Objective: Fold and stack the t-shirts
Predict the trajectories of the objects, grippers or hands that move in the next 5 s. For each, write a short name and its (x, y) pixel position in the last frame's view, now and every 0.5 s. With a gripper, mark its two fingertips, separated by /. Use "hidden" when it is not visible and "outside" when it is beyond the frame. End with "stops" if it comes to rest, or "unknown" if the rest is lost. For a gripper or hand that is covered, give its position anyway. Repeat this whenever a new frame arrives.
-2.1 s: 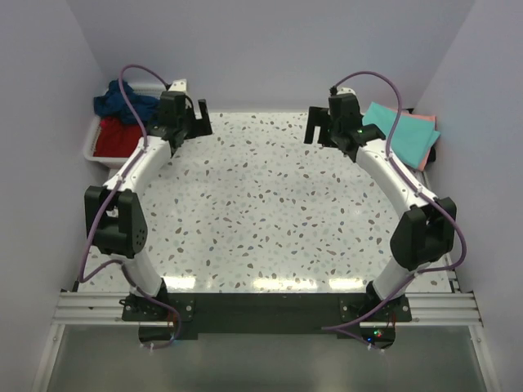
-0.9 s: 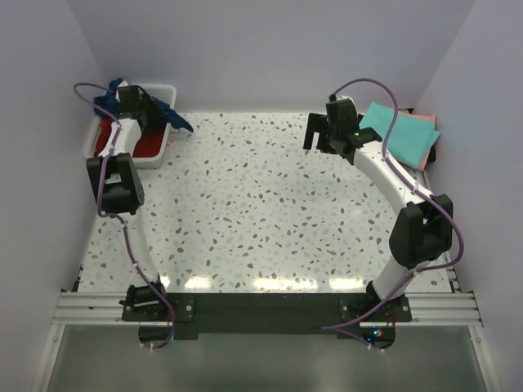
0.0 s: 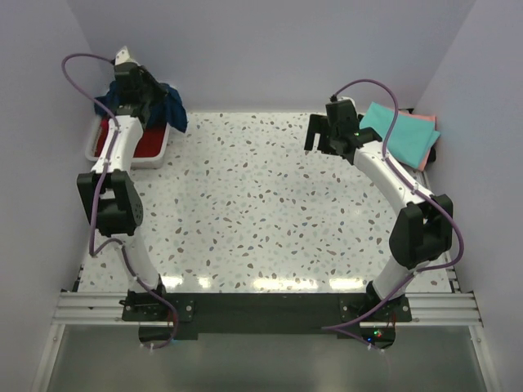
navy t-shirt with Mickey print: (148, 105) (226, 114) (287, 147) (287, 174) (271, 194) (271, 194) (271, 194) (271, 194) (271, 194) (270, 194) (265, 192)
robot's left gripper: (165, 88)/(165, 88) (231, 69)/(231, 69) (293, 81)/(293, 81) (226, 108)/(241, 106) (211, 169)/(229, 164) (241, 184)/(251, 183) (246, 190)/(259, 188) (246, 192)/(254, 191) (243, 196)/(255, 195) (246, 196)/(246, 196) (237, 165)/(237, 165)
robot's right gripper: (309, 145)/(336, 149) (328, 131)/(355, 139) (353, 120)/(381, 132) (353, 126)/(380, 138) (333, 151)/(359, 160) (323, 163)/(348, 170) (324, 167)/(349, 174) (326, 168)/(351, 175) (327, 168)/(352, 176) (328, 168)/(354, 176) (323, 180)/(348, 186)

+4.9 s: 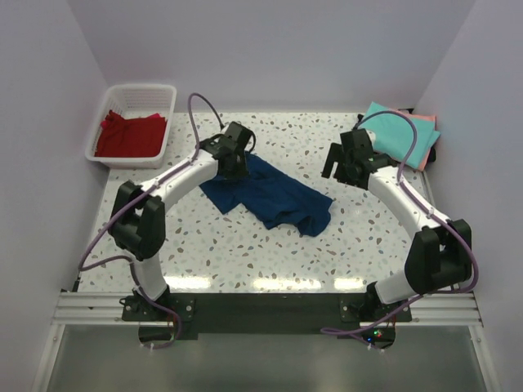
navy t-shirt with Mickey print: (268, 194) (257, 186) (252, 182) stops
robot's left gripper: (240, 176)/(240, 176) (200, 136)/(200, 136) (182, 120)/(182, 120) (176, 115)/(176, 115) (176, 116)/(176, 116) (180, 118)/(180, 118) stops
robot's right gripper: (327, 174)/(353, 182) (318, 195)/(338, 198) (294, 213)/(313, 211) (278, 203)/(298, 200) (277, 193)/(294, 192) (289, 201)/(305, 203) (284, 202)/(297, 205) (287, 206)/(299, 209) (294, 206)/(296, 207) (300, 193)/(301, 193) (293, 193)/(306, 196)

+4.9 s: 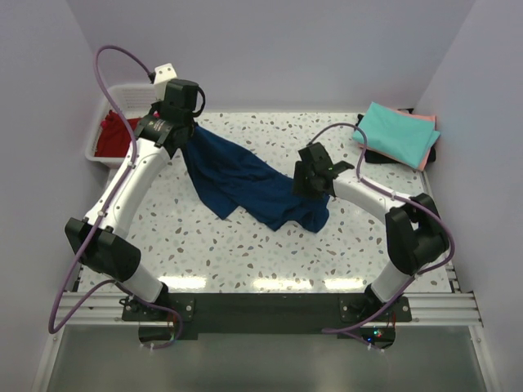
navy t-shirt with Mickey print: (250, 181) (250, 181) (250, 181) (249, 172) (268, 137) (266, 165) (259, 207) stops
robot's left gripper: (178, 120)/(178, 120) (177, 120)/(177, 120) (177, 120)/(177, 120) (175, 115)/(175, 115) (164, 90)/(164, 90) (132, 79)/(132, 79) (174, 162)/(174, 162) (184, 169)/(184, 169) (187, 171)/(187, 171) stops
robot's right gripper: (294, 193)/(307, 195) (294, 199)/(305, 201) (297, 202)/(299, 203) (309, 175)/(309, 175) (369, 90)/(369, 90) (397, 107)/(397, 107) (343, 205)/(343, 205) (325, 202)/(334, 203) (329, 199)/(337, 200) (334, 195)/(340, 195) (336, 198)/(337, 198)

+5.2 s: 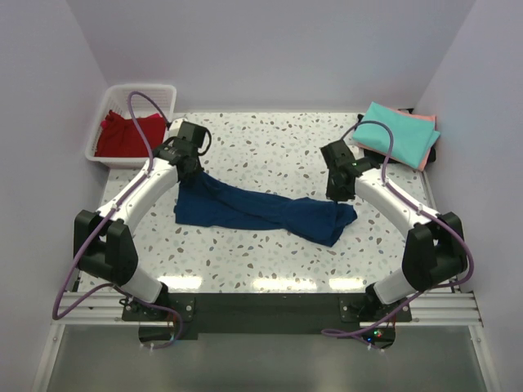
navy t-shirt with Mickey print: (259, 208) (261, 178) (265, 142) (299, 143) (282, 147) (290, 111) (305, 120) (279, 173) (268, 221) (268, 204) (268, 204)
robot's left gripper: (188, 171)/(188, 171) (181, 130)/(181, 130) (153, 72)/(153, 72) (154, 92)/(154, 92) (166, 67)/(166, 67) (159, 50)/(159, 50) (111, 55)/(111, 55) (151, 52)/(151, 52) (209, 143)/(209, 143) (191, 119)/(204, 114) (188, 131)/(203, 126)
robot's right gripper: (336, 198)/(336, 198) (356, 140)/(356, 140) (411, 75)/(411, 75) (455, 40)/(455, 40) (399, 15)/(399, 15) (431, 10)/(431, 10) (519, 24)/(519, 24) (428, 7)/(428, 7) (326, 117)/(326, 117) (321, 95)/(337, 97) (323, 109)/(342, 113)

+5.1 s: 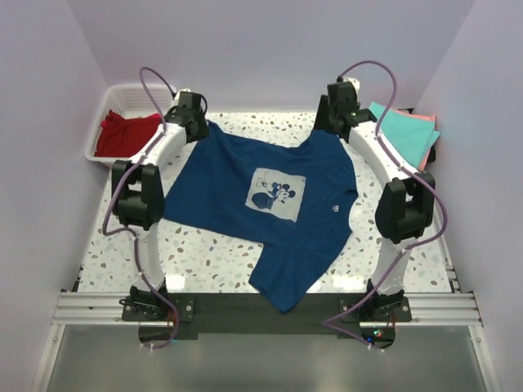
navy t-shirt with Mickey print: (268, 204) (268, 204) (269, 202) (274, 194) stops
robot's left gripper: (186, 139)/(202, 135) (188, 168)/(204, 165) (182, 187)/(197, 184) (178, 195)/(192, 192) (177, 186)/(192, 182) (170, 210)/(185, 205) (160, 228)/(171, 222) (166, 226)/(174, 221) (170, 223)/(170, 223) (164, 212)/(164, 212) (164, 211)/(164, 211)
robot's right gripper: (321, 125)/(339, 129) (313, 171)/(330, 174) (313, 174)/(330, 177) (323, 158)/(340, 161) (324, 152)/(343, 153) (310, 211)/(330, 210) (305, 239)/(326, 238) (303, 243)/(323, 241) (306, 252)/(327, 250) (301, 267)/(321, 264) (296, 280)/(309, 277)

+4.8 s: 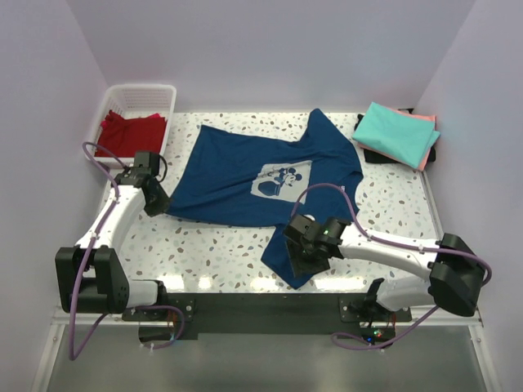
navy t-shirt with Mickey print: (275, 191) (275, 191) (275, 191) (275, 191) (274, 191) (271, 189) (270, 182) stops
robot's left gripper: (164, 211)/(164, 211) (164, 211)/(164, 211) (164, 210)/(164, 210) (164, 210)/(164, 210) (163, 207)/(163, 207) (159, 214)/(159, 214) (159, 208)/(159, 208) (165, 183)/(165, 183) (180, 167)/(180, 167) (176, 172)/(188, 166) (176, 168)/(190, 162)
robot's right gripper: (296, 277)/(311, 273) (297, 283)/(309, 281) (293, 285)/(310, 281) (298, 284)/(303, 282) (317, 277)/(317, 277) (333, 256)/(333, 256) (331, 233)/(331, 233) (357, 210)/(357, 210) (352, 201)/(352, 201) (340, 186)/(355, 190) (320, 199)/(332, 201)

